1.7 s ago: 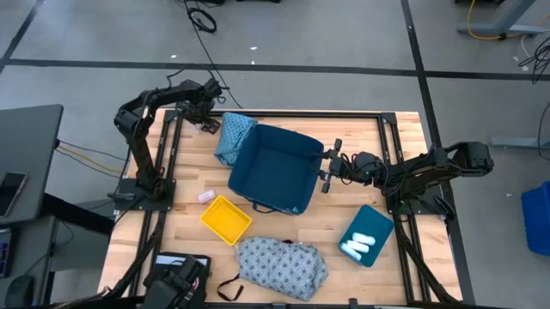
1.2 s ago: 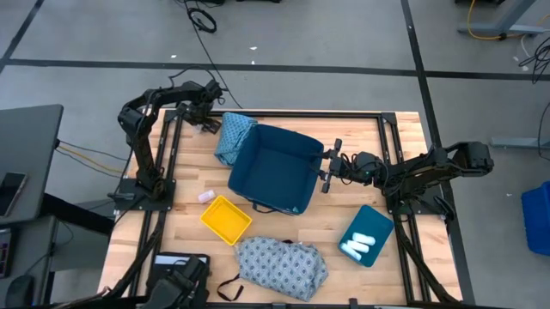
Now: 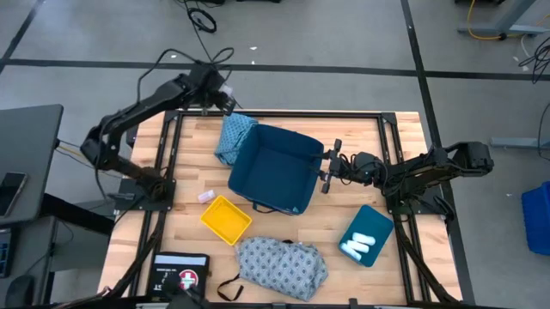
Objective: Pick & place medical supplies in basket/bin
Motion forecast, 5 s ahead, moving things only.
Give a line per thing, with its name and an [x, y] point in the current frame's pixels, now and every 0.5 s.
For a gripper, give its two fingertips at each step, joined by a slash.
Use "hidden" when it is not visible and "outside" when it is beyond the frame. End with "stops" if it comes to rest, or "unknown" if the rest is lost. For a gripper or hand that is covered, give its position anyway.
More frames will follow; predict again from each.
small white bandage roll: [226, 90] [234, 129] [239, 169] [226, 202] [219, 216] [219, 222] stops
robot's left gripper: [223, 96]/[228, 99] [248, 113]/[250, 118] [241, 169]/[240, 175] [224, 207]/[222, 213] [220, 214]/[218, 220] [218, 216]/[216, 228] [226, 212]/[224, 225] [224, 218]/[224, 218] [227, 221]/[227, 221] [218, 193]/[218, 193] [201, 190]/[201, 191]

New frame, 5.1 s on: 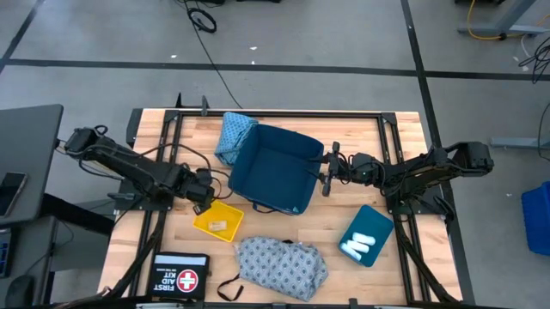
dark blue fabric basket: [276, 169] [276, 169] [276, 169] [276, 169] [276, 169] [276, 169] [276, 169] [277, 169] [287, 166] [290, 166] [292, 166]
robot's left gripper: [200, 189]/[201, 191] [197, 186]/[203, 196] [202, 194]/[206, 203] [208, 196]/[210, 203] [205, 196]/[206, 199] [209, 191]/[211, 194] [218, 201]/[218, 201] [219, 186]/[220, 189] [246, 182]/[246, 184] [240, 178]/[239, 184] [237, 168]/[233, 178]

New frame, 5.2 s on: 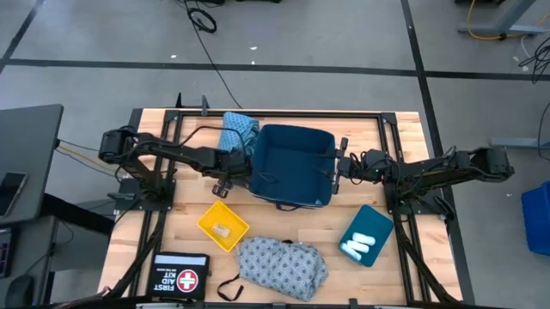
small white bandage roll: [221, 230] [221, 230] [221, 230] [221, 230] [221, 230] [221, 230] [221, 230] [219, 234] [222, 219] [224, 209] [224, 209]
small white bandage roll: hidden hidden hidden hidden hidden [228, 219] [223, 221] [222, 224] [223, 209] [224, 198] [224, 198]
yellow plastic tray: [223, 227] [223, 227] [223, 227] [223, 227] [223, 227] [223, 227] [223, 227] [221, 230] [221, 214] [221, 203] [220, 203]
robot's left gripper: [240, 170]/[235, 179] [241, 179]/[237, 188] [239, 180]/[238, 187] [243, 183]/[242, 190] [243, 188]/[243, 195] [233, 213]/[231, 220] [225, 219]/[223, 226] [224, 220]/[221, 229] [220, 201]/[221, 213] [227, 192]/[228, 204] [232, 221]/[229, 232]

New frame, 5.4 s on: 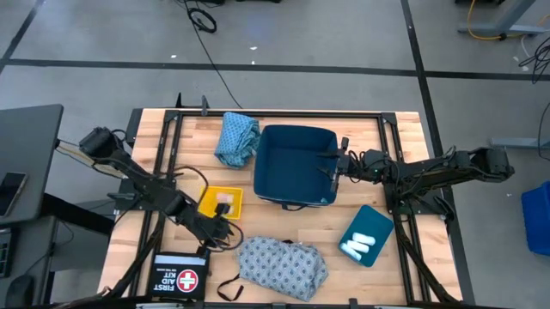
robot's left gripper: [233, 236]/[230, 244] [238, 240]/[231, 252] [240, 243]/[232, 254] [244, 247]/[235, 257] [238, 253]/[233, 260] [235, 248]/[231, 255] [235, 236]/[232, 244] [224, 207]/[225, 215] [219, 201]/[220, 209] [230, 199]/[231, 213] [258, 205]/[259, 221]

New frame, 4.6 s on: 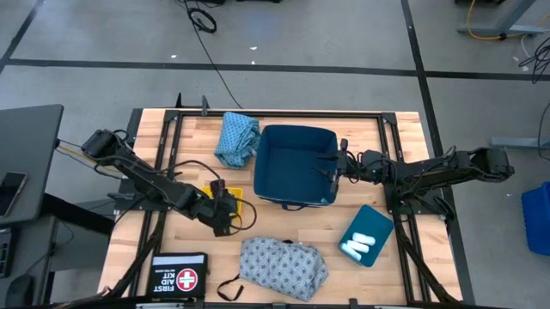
grey patterned folded gown: [283, 268] [283, 268] [283, 268] [283, 268] [283, 268] [282, 267] [280, 265] [279, 262] [277, 260] [275, 256] [275, 252]
robot's left gripper: [236, 200]/[237, 214] [256, 204]/[256, 220] [231, 183]/[231, 198] [232, 186]/[232, 200] stops
robot's right gripper: [312, 167]/[314, 157] [311, 168]/[313, 158] [308, 192]/[307, 181] [304, 236]/[302, 225] [310, 267]/[306, 252] [318, 284]/[311, 271] [309, 276]/[303, 266] [304, 276]/[297, 267] [298, 268]/[298, 267] [290, 260]/[290, 260] [288, 254]/[288, 254]

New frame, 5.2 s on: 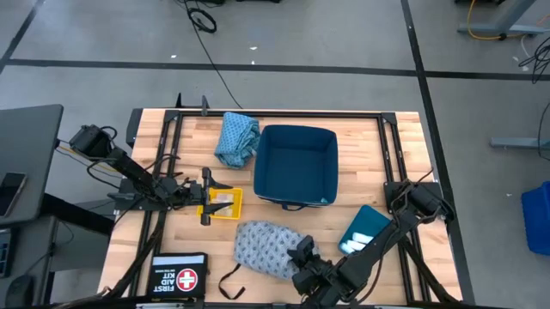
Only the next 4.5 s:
robot's right gripper: [288, 253]/[288, 253] [289, 272]/[287, 261] [302, 299]/[297, 285] [305, 289]/[300, 278] [296, 278]/[295, 269] [294, 270]/[292, 263] [291, 265]/[288, 259] [287, 264]/[286, 259] [276, 261]/[276, 261] [278, 269]/[278, 269]

